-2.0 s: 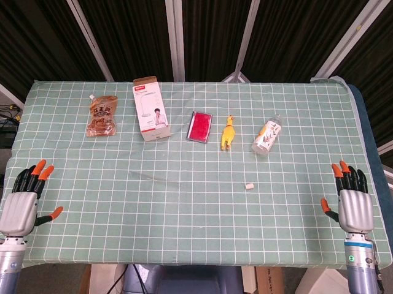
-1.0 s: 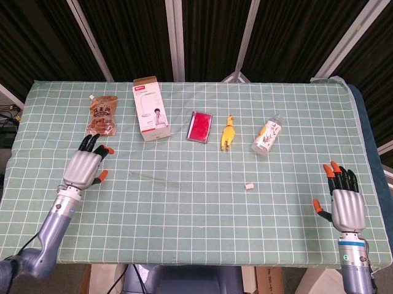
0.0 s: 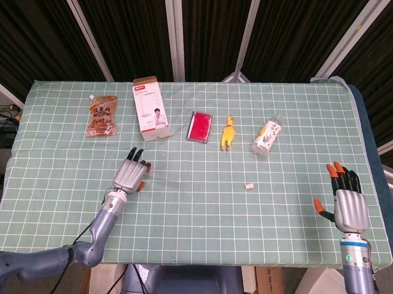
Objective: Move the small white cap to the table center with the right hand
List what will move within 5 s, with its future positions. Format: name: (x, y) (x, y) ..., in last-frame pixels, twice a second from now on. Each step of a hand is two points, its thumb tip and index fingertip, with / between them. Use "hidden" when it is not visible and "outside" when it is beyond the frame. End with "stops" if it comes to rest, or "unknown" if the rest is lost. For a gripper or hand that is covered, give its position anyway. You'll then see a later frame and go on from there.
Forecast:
clear glass test tube: (155, 179) (155, 179) (158, 179) (161, 171) (160, 160) (154, 152) (151, 150) (150, 150) (150, 151) (150, 151) (154, 154)
left robot hand: (144, 183)/(149, 171) (146, 183)/(151, 173) (149, 180)/(152, 174) (151, 173)/(155, 167) (146, 161)/(150, 154) (141, 156)/(145, 148) (139, 154)/(143, 147) (138, 154)/(142, 147) (137, 155)/(141, 148) (137, 156)/(141, 149) (142, 159)/(146, 152)
right robot hand: (316, 200)/(327, 165) (315, 200)/(327, 165) (315, 200)/(327, 165) (312, 196)/(326, 161) (286, 192)/(288, 167) (263, 192)/(258, 177) (256, 192)/(250, 179) (253, 191)/(247, 180) (254, 189)/(249, 181) (252, 189)/(249, 182) (253, 183)/(252, 176)

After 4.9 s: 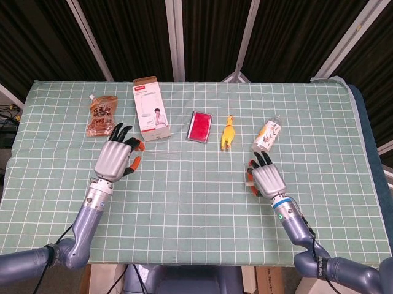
small white cap: (250, 184) (257, 164) hidden hidden hidden hidden hidden hidden hidden hidden hidden
clear glass test tube: (152, 152) (163, 160) (169, 164) (168, 163) (168, 162) (168, 162) (171, 164) (173, 165) (174, 167) stops
left robot hand: (139, 157)/(143, 150) (153, 165)/(155, 158) (161, 169)/(163, 162) (161, 169)/(162, 162) (161, 170)/(162, 163) (161, 170)/(161, 164) (164, 171)/(165, 165) (166, 173)/(167, 166) (168, 174)/(168, 167) (170, 175)/(170, 168) (170, 176)/(171, 168)
right robot hand: (252, 187)/(251, 180) (258, 167)/(258, 160) (247, 163)/(243, 156) (232, 161)/(226, 154) (221, 159)/(216, 152) (212, 159)/(207, 151) (213, 155)/(208, 148) (212, 157)/(206, 150) (210, 159)/(204, 152) (207, 162)/(201, 154) (208, 162)/(202, 154)

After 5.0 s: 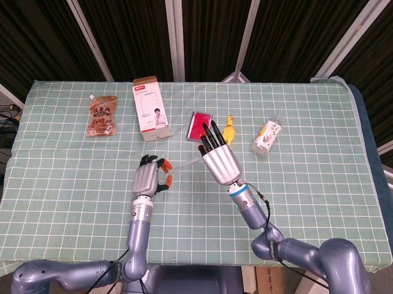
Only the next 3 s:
small white cap: hidden hidden hidden hidden (204, 160) (197, 176) (191, 183)
clear glass test tube: (176, 168) (178, 169) (179, 170) (180, 168) (179, 167) (171, 177) (166, 182)
left robot hand: (170, 176)/(171, 168) (172, 177)/(173, 169) (174, 177)/(174, 170) (175, 175)/(176, 167) (171, 173)/(173, 166) (162, 180)/(164, 173) (155, 187)/(159, 176)
right robot hand: (208, 162)/(202, 154) (206, 163)/(200, 156) (204, 164)/(199, 157) (205, 165)/(198, 154) (216, 163)/(197, 133) (228, 163)/(208, 129) (235, 164)/(215, 128)

